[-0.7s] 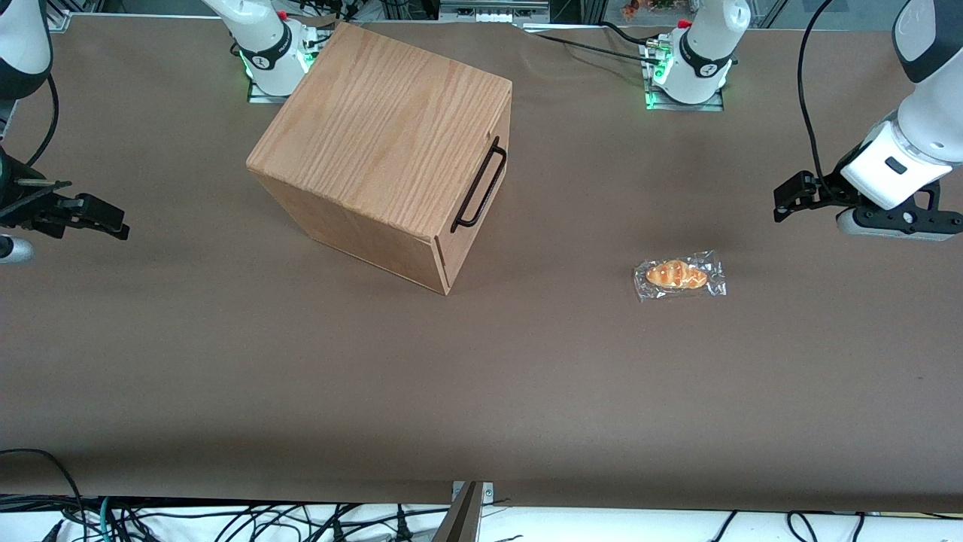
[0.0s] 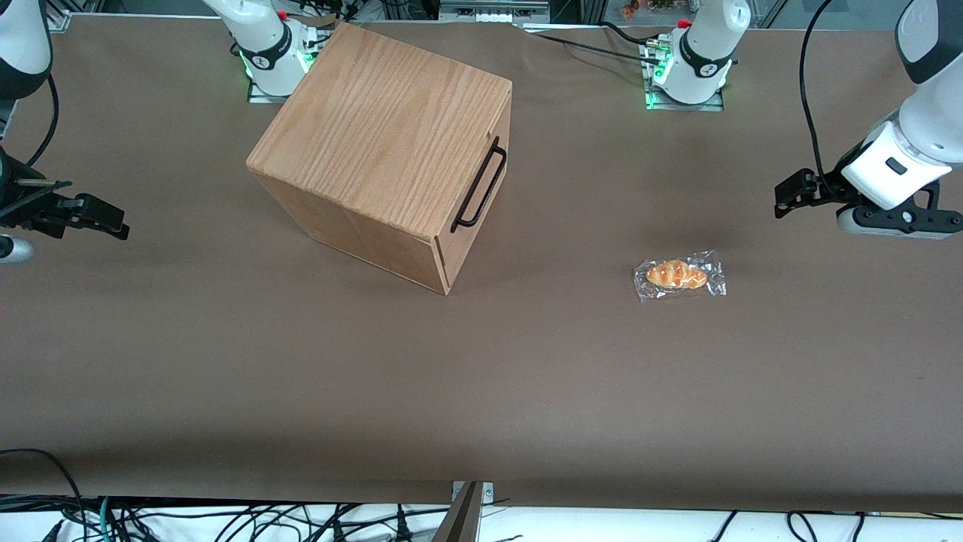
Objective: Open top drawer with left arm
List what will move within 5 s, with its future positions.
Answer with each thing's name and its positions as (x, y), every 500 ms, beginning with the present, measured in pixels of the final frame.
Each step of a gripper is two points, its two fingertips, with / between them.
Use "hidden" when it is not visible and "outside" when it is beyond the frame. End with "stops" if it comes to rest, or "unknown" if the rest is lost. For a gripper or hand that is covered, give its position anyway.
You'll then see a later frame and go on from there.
gripper: (779, 212)/(836, 216) (777, 206)/(833, 210) (776, 205)/(833, 209) (774, 205)/(831, 209) (697, 192)/(752, 202) (581, 166)/(632, 178) (516, 181)/(563, 198) (484, 186)/(528, 205) (479, 186)/(521, 206) (484, 189)/(525, 209) (490, 189)/(530, 209)

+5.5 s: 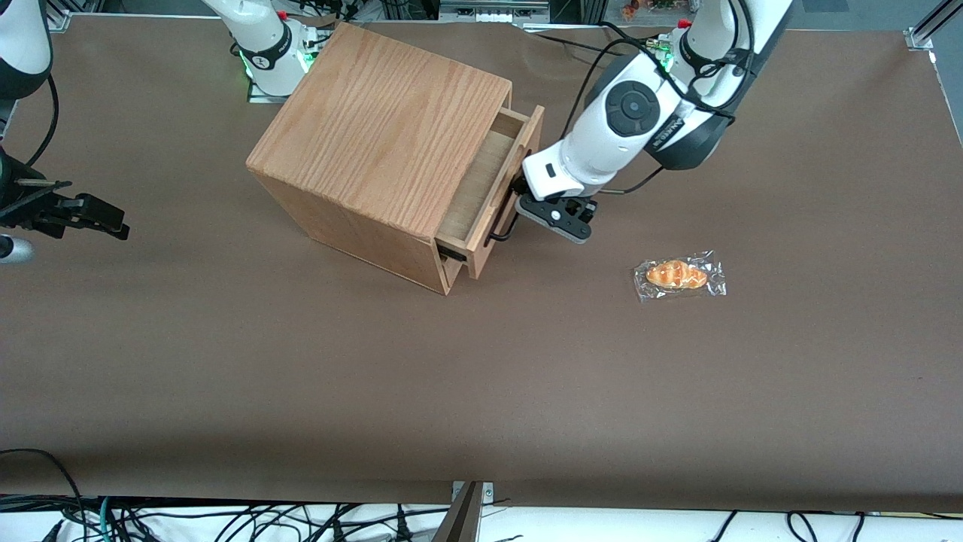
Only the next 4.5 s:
wooden drawer with black handle: (447, 170) (473, 181) (500, 192) (514, 198) (527, 203) stops
gripper: (520, 201)/(560, 222) (545, 212)/(584, 234) (570, 223)/(609, 246) (599, 236)/(639, 259) (600, 236)/(639, 259) (601, 234)/(641, 257) (602, 233)/(642, 256) (606, 223)/(644, 245) (622, 207)/(662, 232) (694, 199)/(743, 224)

